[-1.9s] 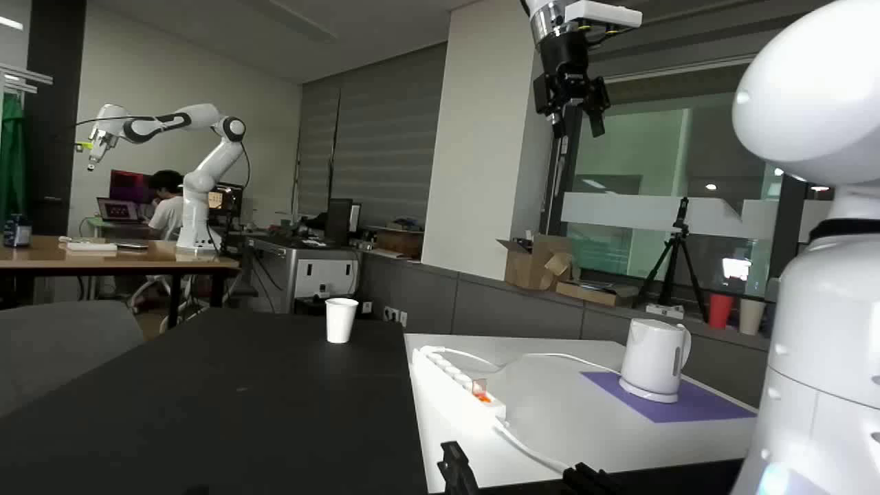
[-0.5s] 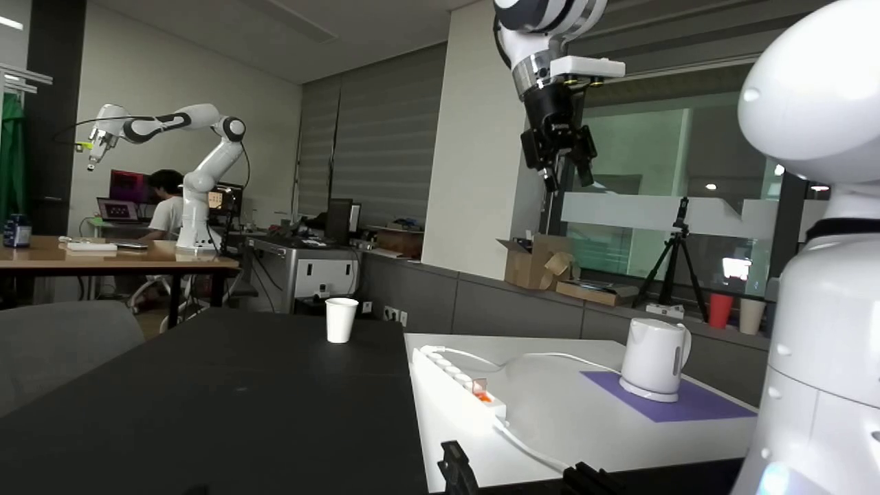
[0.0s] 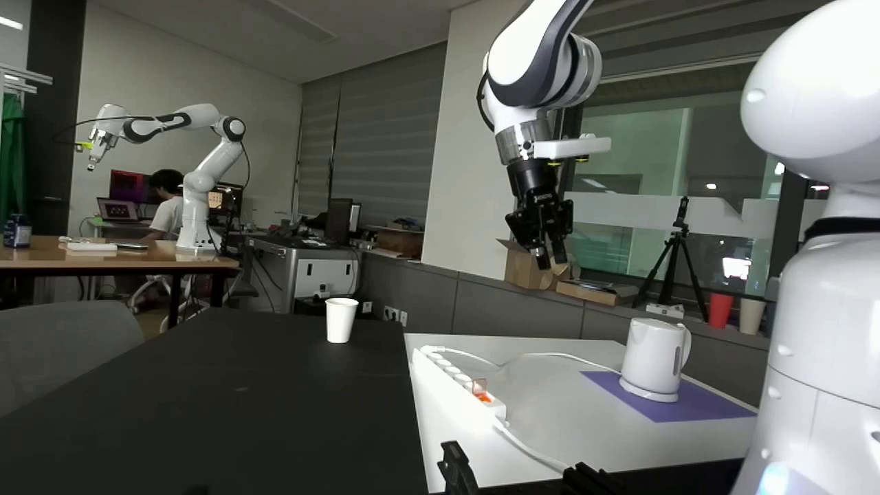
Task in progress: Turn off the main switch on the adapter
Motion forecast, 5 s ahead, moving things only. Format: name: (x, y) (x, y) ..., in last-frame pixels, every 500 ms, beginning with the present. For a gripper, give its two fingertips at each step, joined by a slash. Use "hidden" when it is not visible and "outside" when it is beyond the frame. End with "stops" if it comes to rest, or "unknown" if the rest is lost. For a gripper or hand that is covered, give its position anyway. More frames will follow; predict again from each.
gripper: (559, 262)/(544, 267) (560, 307)/(560, 308) (561, 309)/(561, 309) (548, 318)/(548, 318) (525, 329)/(524, 329) (532, 323)/(532, 323) (532, 321)/(532, 321) (533, 325)/(533, 325) (522, 337)/(522, 337) (508, 360)/(507, 361) (495, 383)/(495, 383)

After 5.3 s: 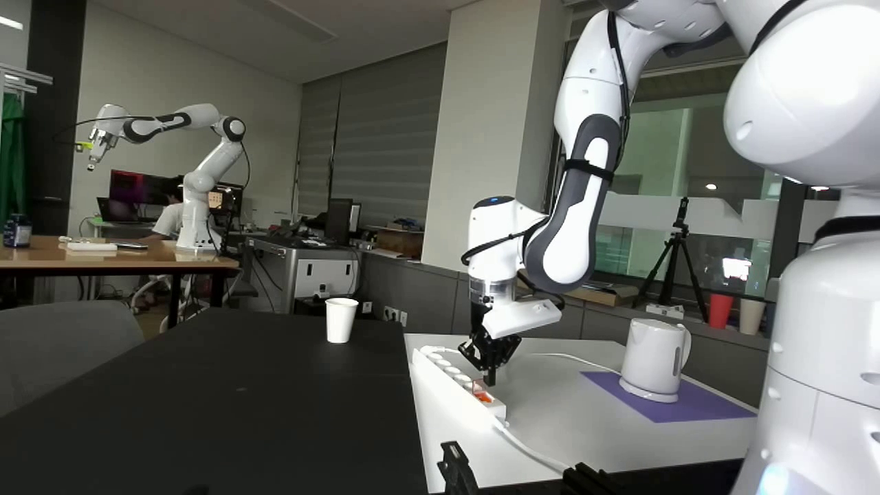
gripper: (487, 382)/(487, 382) (484, 396)/(483, 396) (482, 398)/(482, 398) (486, 396)/(485, 396) (493, 395)/(493, 395) (495, 396)/(495, 396) (495, 394)/(495, 394) (481, 354)/(481, 354) (482, 328)/(482, 328) (513, 328)/(499, 328) (536, 320)/(507, 325)

